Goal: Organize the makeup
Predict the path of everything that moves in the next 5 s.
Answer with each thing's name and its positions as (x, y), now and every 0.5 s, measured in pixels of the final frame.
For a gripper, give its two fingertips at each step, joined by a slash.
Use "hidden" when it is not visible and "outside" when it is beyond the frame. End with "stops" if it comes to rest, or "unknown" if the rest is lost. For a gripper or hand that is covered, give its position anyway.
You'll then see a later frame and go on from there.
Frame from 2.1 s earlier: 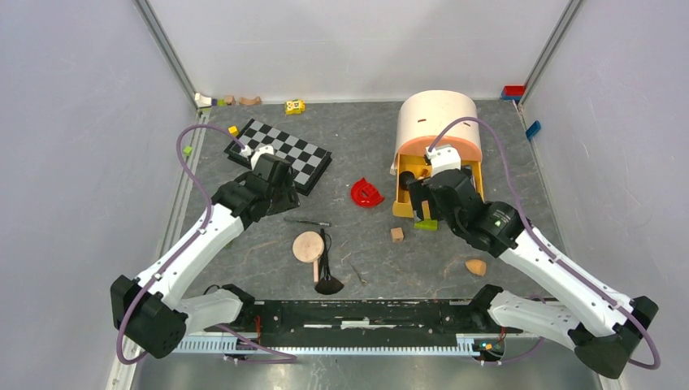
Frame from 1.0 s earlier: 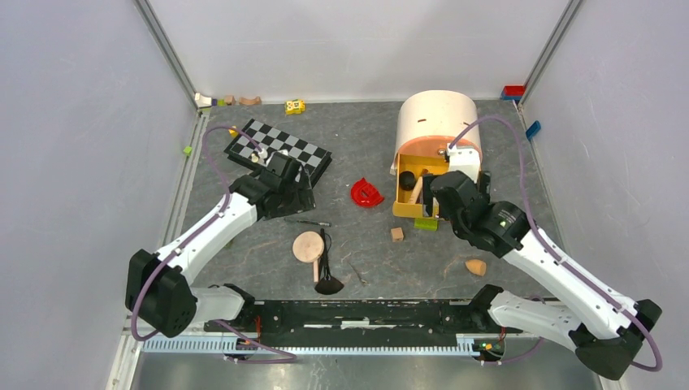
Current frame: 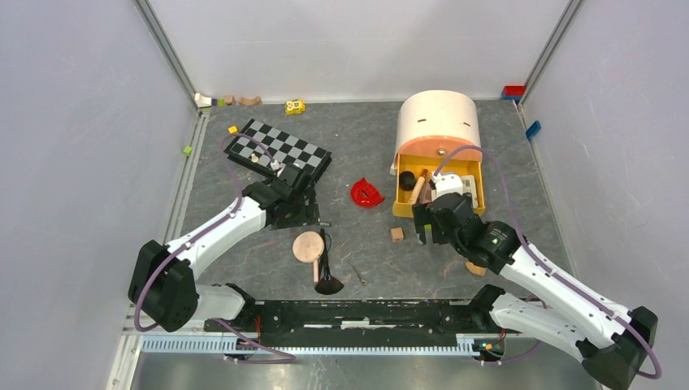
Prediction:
yellow drawer: (438, 189) (438, 189) (438, 189) (438, 188) (438, 187) (438, 185) (438, 178) (437, 172) (438, 167) (436, 164) (435, 162)
robot's left gripper: (287, 225)/(315, 221) (299, 196)/(327, 192) (303, 182)/(332, 180) (296, 177)/(326, 178) (294, 176)/(324, 176) stops
robot's right gripper: (419, 228)/(451, 221) (417, 222)/(445, 221) (422, 218)/(442, 218) (429, 218)/(443, 218) (434, 217)/(441, 217) (433, 210)/(440, 210) (434, 200)/(441, 200) (432, 186)/(439, 186) (434, 176)/(440, 176) (433, 170)/(439, 170) (430, 165)/(443, 165)

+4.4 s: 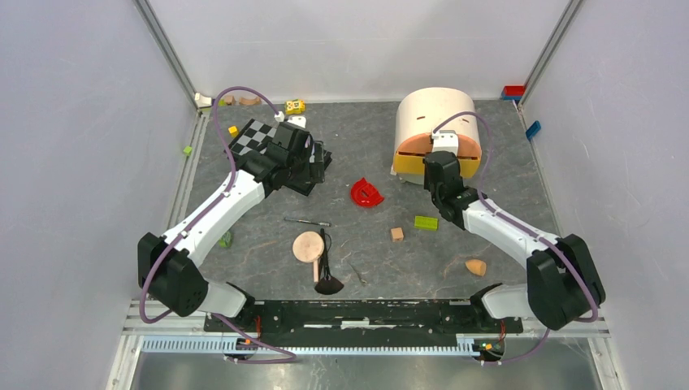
robot's right gripper: (433, 171)/(439, 171) (431, 165)/(442, 165) (428, 156)/(451, 156) (432, 130)/(457, 129) (432, 131)/(457, 130) (438, 145)/(462, 145) (435, 147)/(455, 147) (438, 147)/(451, 148) (441, 150)/(448, 150) (441, 163)/(448, 163) (442, 174)/(448, 175)

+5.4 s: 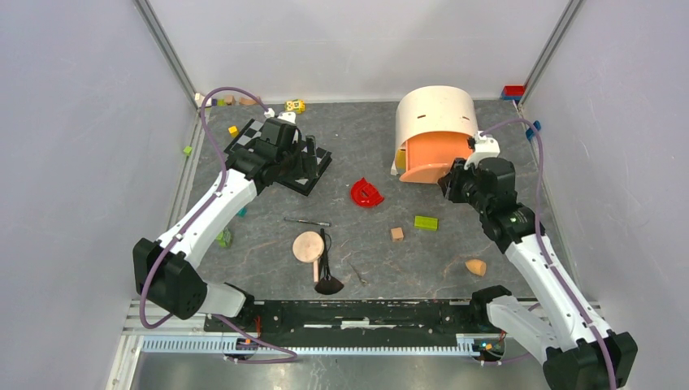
robot's left gripper: (288, 172)/(316, 170) (288, 172)/(316, 170) (288, 172)/(316, 170) (288, 172)/(316, 170) (285, 178)/(315, 175) (279, 216)/(309, 210) (282, 248)/(304, 235) (286, 257)/(301, 244) (290, 259)/(299, 250) (292, 254)/(298, 249) (294, 250)/(294, 250)
robot's right gripper: (441, 180)/(447, 180) (441, 184)/(448, 184) (437, 188)/(450, 188) (435, 191)/(457, 191) (444, 198)/(469, 196) (446, 216)/(473, 213) (441, 224)/(466, 220) stops

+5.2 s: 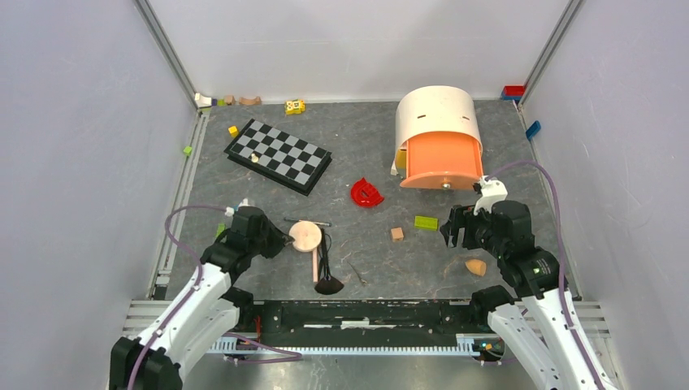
round beige powder puff: (305, 236) (309, 209) (346, 173) (402, 147) (423, 147) (436, 154) (433, 152) (428, 157) stops
robot's left gripper: (292, 239)/(292, 239) (293, 218)/(293, 218) (326, 173)/(326, 173) (398, 135)/(398, 135) (416, 138)/(416, 138) (424, 150)/(424, 150) (421, 149)/(421, 149) (416, 150)/(418, 150) (412, 150)/(420, 150) (372, 148)/(383, 148) (303, 200)/(335, 198)
robot's right gripper: (441, 228)/(466, 224) (457, 218)/(486, 217) (478, 214)/(510, 216) (539, 214)/(574, 228) (543, 218)/(578, 234) (538, 219)/(573, 234) (537, 221)/(571, 235) (533, 221)/(568, 235) (532, 221)/(566, 234) (523, 221)/(558, 232) (500, 220)/(534, 228)

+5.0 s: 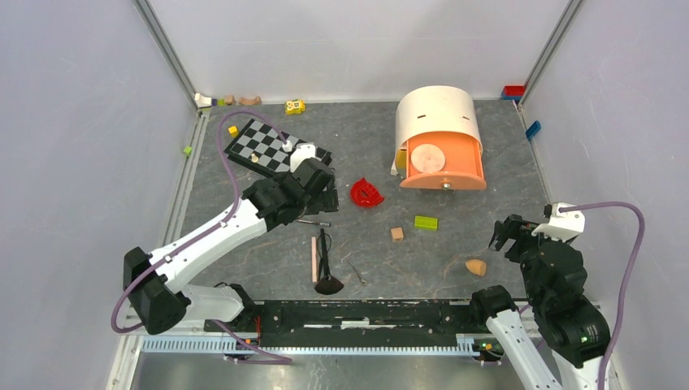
black fan makeup brush: (327, 266) (327, 266) (327, 266) (327, 266) (327, 266) (325, 265) (335, 228) (364, 191) (402, 209) (421, 204) (422, 204)
robot's left gripper: (300, 202)/(332, 200) (298, 221)/(324, 216) (319, 239)/(333, 237) (322, 242)/(330, 241) (321, 247)/(327, 246) (321, 246)/(324, 246) (329, 208)/(332, 207) (367, 165)/(370, 165) (410, 186)/(413, 186) (427, 178)/(430, 178) (428, 177)/(431, 178)
robot's right gripper: (498, 221)/(532, 228) (488, 223)/(521, 229) (481, 226)/(513, 230) (479, 226)/(510, 230) (478, 226)/(510, 230) (478, 226)/(509, 230) (480, 226)/(511, 231) (462, 213)/(492, 210) (424, 208)/(443, 199) (419, 211)/(429, 201) (418, 210)/(423, 205)

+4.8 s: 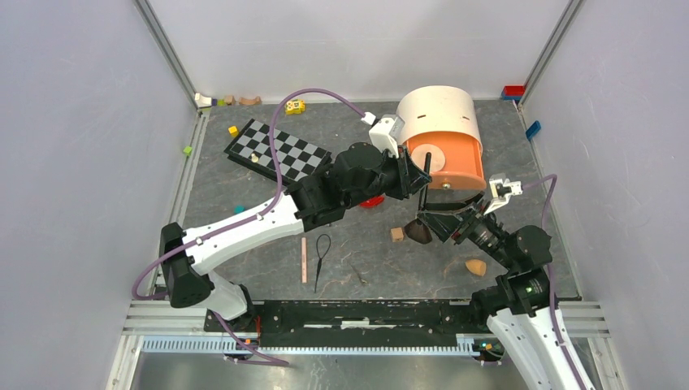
black fan makeup brush: (422, 204) (422, 204) (447, 173) (462, 152) (458, 147) (457, 150) (455, 154) stops
robot's left gripper: (428, 177)/(431, 178) (427, 178)/(430, 178) (399, 170)/(429, 175) (300, 161)/(332, 158) (280, 167)/(314, 167) (275, 171)/(308, 171) stops
robot's right gripper: (418, 211)/(425, 204) (417, 209)/(421, 206) (433, 192)/(434, 192) (469, 158)/(471, 157) (468, 150)/(470, 148) (465, 156)/(466, 154) (466, 159)/(467, 157) (463, 158)/(464, 156) (460, 151)/(461, 149) (455, 152)/(460, 144) (455, 151)/(461, 142)

